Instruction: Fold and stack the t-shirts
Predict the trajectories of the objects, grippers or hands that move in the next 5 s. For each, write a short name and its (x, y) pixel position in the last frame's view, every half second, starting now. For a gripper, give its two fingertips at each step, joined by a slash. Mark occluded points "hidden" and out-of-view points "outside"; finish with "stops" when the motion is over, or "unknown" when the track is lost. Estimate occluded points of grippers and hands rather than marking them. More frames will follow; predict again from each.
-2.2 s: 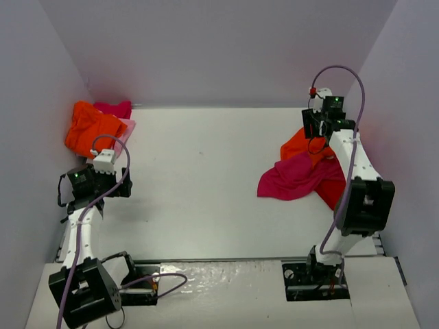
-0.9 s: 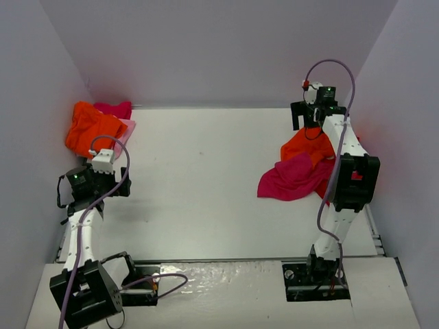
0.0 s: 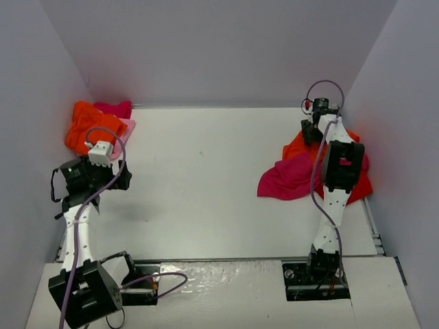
orange t-shirt: (318, 147) (283, 144) (245, 154) (239, 189) (244, 199) stops
magenta t-shirt: (309, 174) (311, 179) (312, 181) (312, 181) (312, 181) (312, 181) (311, 180) (326, 165) (338, 153) stops
dark red t-shirt: (342, 187) (342, 187) (342, 187) (342, 187) (342, 187) (342, 187) (342, 187) (343, 182) (344, 178) stops
left gripper: (122, 160)/(110, 164) (117, 141)/(104, 145) (128, 144)/(116, 147) (137, 146)/(124, 149) (139, 147)/(126, 150) (141, 148)/(128, 150) (142, 149)/(130, 151) (148, 152)/(135, 154) (163, 160)/(152, 160) (196, 173)/(187, 167) (206, 176)/(197, 169)
right gripper: (307, 144)/(311, 143) (272, 117)/(275, 115) (242, 126)/(246, 125) (238, 158)/(246, 163) (255, 160)/(269, 175) (282, 165)/(291, 175) (296, 181)/(300, 183) (311, 159)/(314, 160) (320, 141)/(326, 141) (310, 154)/(323, 150) (303, 167)/(316, 164)

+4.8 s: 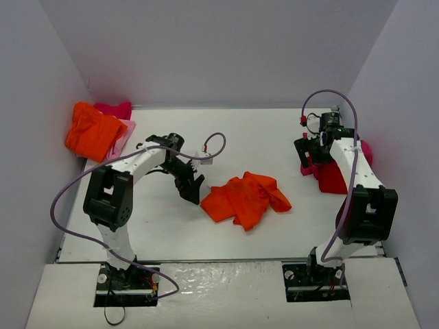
orange t-shirt: (246, 199) (246, 199) (245, 199) (240, 197) (229, 191) (212, 180) (211, 173) (226, 123) (216, 181) (222, 189) (228, 197)
left gripper: (203, 176)/(194, 169) (211, 177)/(202, 169) (215, 177)/(207, 170) (205, 177)/(201, 173) (190, 167)/(188, 166) (172, 150)/(170, 148) (166, 147)/(163, 145) (139, 115)/(138, 112) (143, 113)/(141, 110) (177, 126)/(171, 121) (214, 140)/(203, 133)
right gripper: (305, 167)/(318, 163) (302, 169)/(315, 165) (299, 170)/(312, 167) (296, 173)/(310, 169) (279, 183)/(292, 177) (251, 196)/(261, 186) (252, 180)/(255, 178) (290, 105)/(292, 103) (284, 138)/(286, 136) (273, 146)/(276, 143) (262, 153)/(265, 151)

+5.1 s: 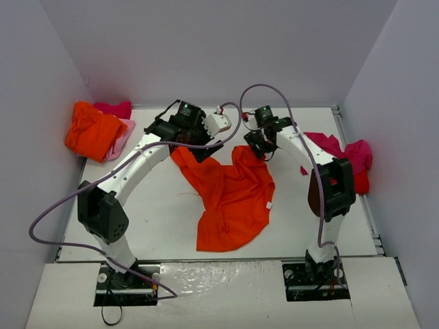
orange t-shirt: (230, 199) (235, 195) (235, 195) (235, 195) (235, 195) (235, 195) (235, 195) (235, 196) (233, 188) (227, 187) (217, 197)
left gripper: (222, 143)/(210, 136) (226, 158)/(216, 150) (227, 180)/(218, 171) (227, 194)/(219, 185) (222, 190)/(217, 185) (217, 184)/(212, 179) (220, 191)/(213, 184) (224, 198)/(220, 194) (206, 178)/(204, 176) (184, 165)/(181, 162) (169, 166)/(166, 163)
right gripper: (259, 155)/(263, 153) (280, 150)/(285, 150) (276, 152)/(285, 155) (274, 154)/(285, 159) (271, 156)/(282, 162) (266, 156)/(277, 163) (263, 156)/(275, 163) (264, 158)/(275, 165) (267, 164)/(274, 168) (266, 180)/(270, 182) (251, 205)/(256, 206)

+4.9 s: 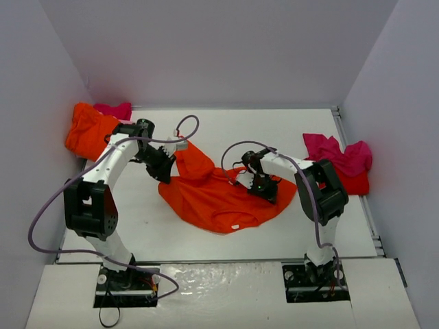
orange t-shirt: (221, 194) (207, 206) (202, 210) (202, 210) (202, 210) (198, 212) (197, 212) (196, 212) (194, 214) (193, 213) (224, 180)
left gripper: (172, 167)/(169, 164) (160, 165)/(158, 162) (155, 165)/(152, 163) (154, 166)/(151, 164) (152, 170)/(150, 167) (147, 172)/(144, 169) (148, 175)/(145, 172) (148, 177)/(145, 174) (148, 178)/(145, 175) (147, 178)/(145, 175) (142, 154)/(132, 151)
right gripper: (261, 196)/(265, 197) (226, 229)/(230, 229) (211, 188)/(227, 193) (190, 173)/(212, 178) (172, 186)/(195, 189) (167, 190)/(188, 191) (174, 195)/(196, 196) (177, 184)/(199, 188) (168, 183)/(189, 187) (176, 174)/(180, 175) (239, 121)/(243, 120)

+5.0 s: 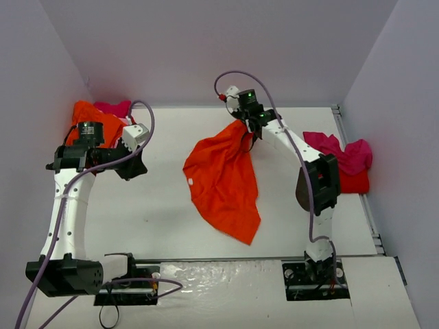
orange t-shirt: (224, 180) (234, 170) (235, 169) (236, 167) (236, 168) (229, 183) (212, 195) (209, 197) stops
left gripper: (142, 154)/(132, 151) (148, 139)/(138, 137) (183, 134)/(174, 130) (215, 138)/(207, 133) (221, 148)/(216, 144) (207, 162)/(202, 159) (189, 156)/(181, 151) (186, 151)/(178, 146) (183, 149)/(174, 144) stops
right gripper: (239, 121)/(243, 120) (236, 139)/(240, 138) (247, 144)/(257, 153) (278, 136)/(287, 151) (280, 137)/(289, 153) (275, 142)/(285, 158) (257, 150)/(273, 168) (240, 170)/(259, 184) (230, 176)/(251, 186) (222, 178)/(243, 186) (222, 180)/(242, 187)

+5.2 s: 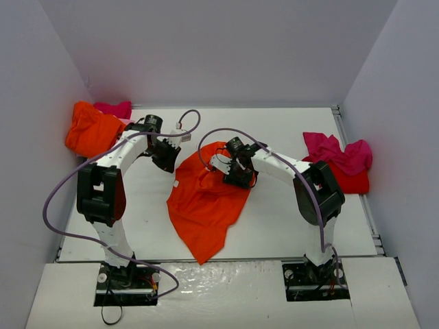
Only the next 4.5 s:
orange t-shirt: (209, 197) (209, 197) (210, 197) (211, 196) (212, 195) (214, 195) (215, 208) (214, 221) stops
left gripper: (180, 148)/(172, 143) (180, 148)/(171, 143) (179, 147)/(171, 143) (182, 140)/(174, 136) (192, 129)/(184, 125) (207, 136)/(201, 133) (206, 158)/(201, 154) (193, 166)/(188, 162) (196, 150)/(190, 146) (201, 139)/(194, 135)
right gripper: (224, 182)/(244, 188) (226, 178)/(240, 182) (236, 167)/(240, 168) (249, 162)/(253, 163) (266, 170)/(270, 172) (270, 171)/(273, 173) (270, 173)/(273, 175) (270, 175)/(273, 177) (270, 178)/(274, 180) (270, 180)/(274, 182)

